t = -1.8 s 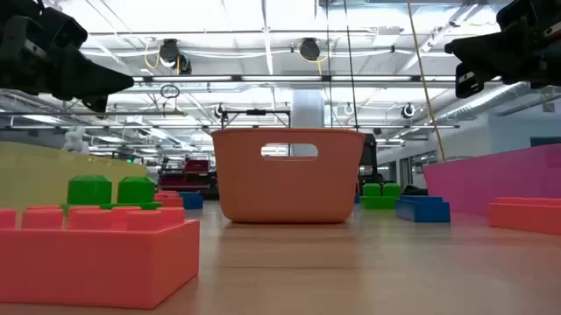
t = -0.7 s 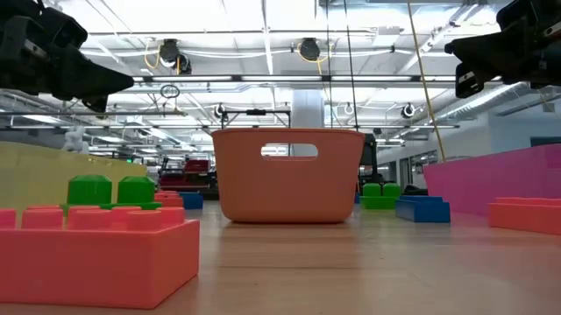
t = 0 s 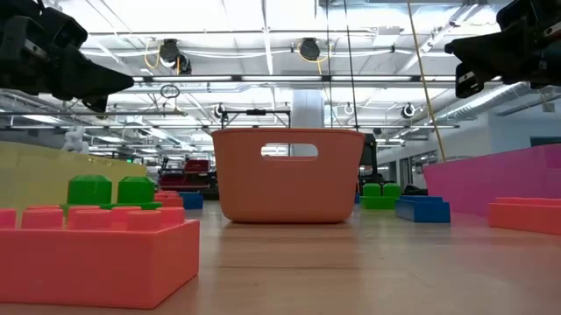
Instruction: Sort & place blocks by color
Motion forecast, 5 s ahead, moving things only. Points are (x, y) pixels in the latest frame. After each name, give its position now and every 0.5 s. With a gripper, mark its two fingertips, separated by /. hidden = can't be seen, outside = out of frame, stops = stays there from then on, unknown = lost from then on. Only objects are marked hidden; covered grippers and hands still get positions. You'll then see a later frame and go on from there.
green block: (380, 196) (380, 196) (380, 196) (380, 196) (380, 196) (380, 196) (380, 196) (380, 196) (380, 196) (380, 195) (372, 179)
robot's left gripper: (132, 81)/(130, 80) (132, 81)/(130, 80) (134, 80)/(132, 80) (134, 81)/(132, 79) (145, 86)/(140, 80) (168, 93)/(167, 85) (181, 109)/(179, 106) (187, 104)/(186, 100) stops
robot's right gripper: (454, 55)/(454, 55) (454, 55)/(454, 55) (454, 53)/(454, 53) (443, 48)/(441, 50) (417, 33)/(411, 47) (364, 78)/(363, 79) (382, 147)/(375, 147) (390, 179)/(381, 176) (387, 191)/(378, 187) (388, 197)/(381, 194) (378, 170)/(375, 169)

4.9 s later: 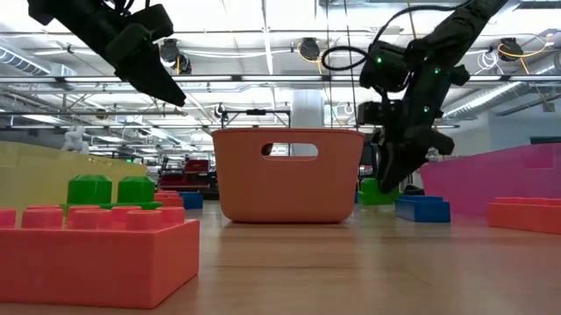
green block: (379, 192) (343, 128) (313, 86) (307, 130) (317, 158) hidden hidden hidden hidden hidden hidden
translucent yellow bin: (67, 186) (67, 186) (67, 186) (67, 186) (67, 186) (67, 186) (67, 186) (67, 186) (67, 186) (61, 175) (62, 182)
robot's left gripper: (186, 105)/(186, 99) (185, 106)/(185, 100) (183, 107)/(187, 99) (176, 114)/(181, 104) (172, 116)/(175, 102) (167, 133)/(167, 123) (163, 155)/(159, 151) (158, 159)/(154, 156) (155, 191)/(147, 192) (151, 211)/(143, 220) (159, 202)/(156, 207)
robot's right gripper: (383, 185)/(379, 183) (359, 91)/(355, 92) (317, 94)/(313, 95) (309, 120)/(306, 121) (311, 119)/(305, 122) (331, 94)/(325, 97) (406, 130)/(390, 132) (413, 150)/(397, 150) stops

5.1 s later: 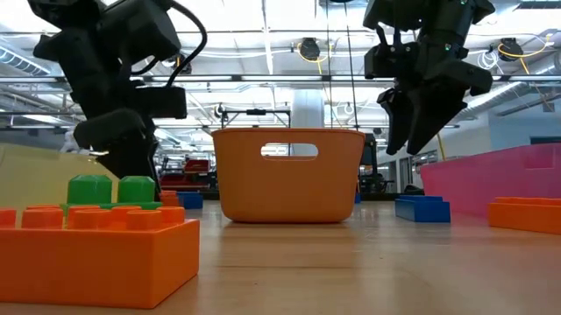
red-orange block: (157, 204) (162, 204) (163, 204) (164, 204) (165, 204) (154, 155) (125, 128) (92, 131) hidden hidden hidden
robot's left gripper: (158, 203)/(156, 206) (174, 189)/(171, 190) (174, 181)/(171, 182) (158, 187)/(150, 191) (157, 220)/(146, 231) (170, 171)/(168, 172) (99, 130)/(100, 132) (86, 141)/(90, 150) (91, 143)/(96, 156) (143, 139)/(163, 145) (178, 131)/(183, 135)
robot's right gripper: (410, 149)/(394, 149) (409, 149)/(393, 149) (409, 149)/(393, 149) (406, 148)/(390, 148) (404, 147)/(388, 148) (403, 147)/(388, 147) (404, 147)/(388, 148) (405, 148)/(388, 147) (404, 147)/(388, 147) (382, 140)/(368, 140) (380, 141)/(366, 140)

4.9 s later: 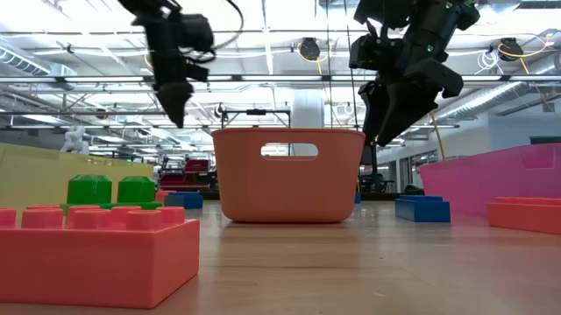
red-orange block: (166, 198) (165, 197) (165, 195) (164, 194) (162, 194) (161, 132) (120, 109) (82, 120) hidden hidden hidden
robot's left gripper: (177, 124)/(182, 130) (167, 160)/(158, 164) (174, 175)/(148, 174) (173, 195)/(149, 197) (160, 191)/(152, 192) (160, 131)/(153, 135) (109, 103)/(103, 104) (70, 131)/(55, 133) (148, 144)/(133, 144) (133, 186)/(117, 190) (135, 175)/(123, 179)
robot's right gripper: (379, 141)/(365, 140) (387, 144)/(373, 143) (388, 144)/(374, 144) (388, 144)/(374, 144) (383, 142)/(369, 141) (377, 139)/(363, 138) (367, 134)/(355, 133) (366, 133)/(352, 132) (367, 134)/(354, 133) (370, 136)/(357, 135) (366, 138)/(355, 133)

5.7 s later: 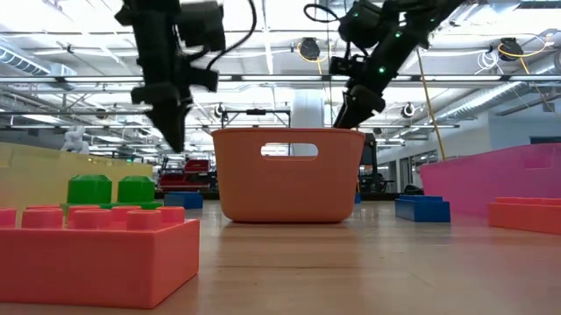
blue block: (349, 197) (349, 197) (349, 197) (349, 197) (350, 197) (358, 197) (373, 199) (416, 140) (442, 105) hidden hidden
robot's left gripper: (180, 154)/(176, 156) (155, 172)/(151, 176) (194, 141)/(192, 144) (235, 109)/(236, 108) (253, 112)/(254, 108) (254, 111)/(255, 108) (262, 91)/(264, 86) (259, 64)/(260, 57) (249, 73)/(250, 67) (235, 90)/(234, 85) (233, 81)/(231, 74)
robot's right gripper: (338, 133)/(337, 128) (348, 173)/(343, 167) (346, 184)/(341, 177) (350, 186)/(345, 181) (355, 196)/(350, 192) (368, 201)/(364, 198) (376, 192)/(373, 191) (409, 111)/(406, 112) (474, 117)/(469, 118) (507, 151)/(500, 150) (502, 153)/(493, 150)

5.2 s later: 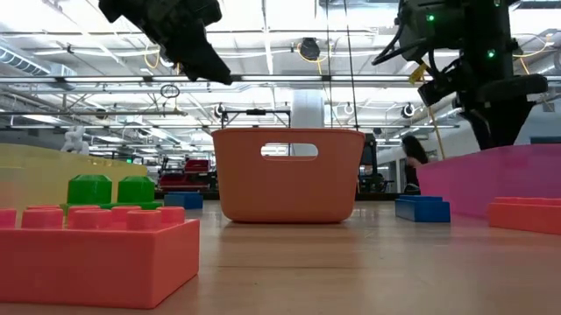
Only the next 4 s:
blue block: (422, 209) (422, 209) (422, 209) (422, 209) (422, 209) (422, 209) (421, 210) (424, 180) (430, 129)
robot's left gripper: (233, 82)/(230, 75) (232, 81)/(230, 74) (233, 79)/(230, 72) (230, 76)/(227, 69) (224, 78)/(219, 71) (221, 80)/(216, 73) stops
robot's right gripper: (500, 152)/(488, 148) (410, 113)/(391, 117) (423, 147)/(392, 148) (448, 173)/(404, 172) (443, 175)/(394, 170) (451, 196)/(402, 190) (443, 205)/(401, 198) (432, 202)/(411, 199) (424, 131)/(407, 130)

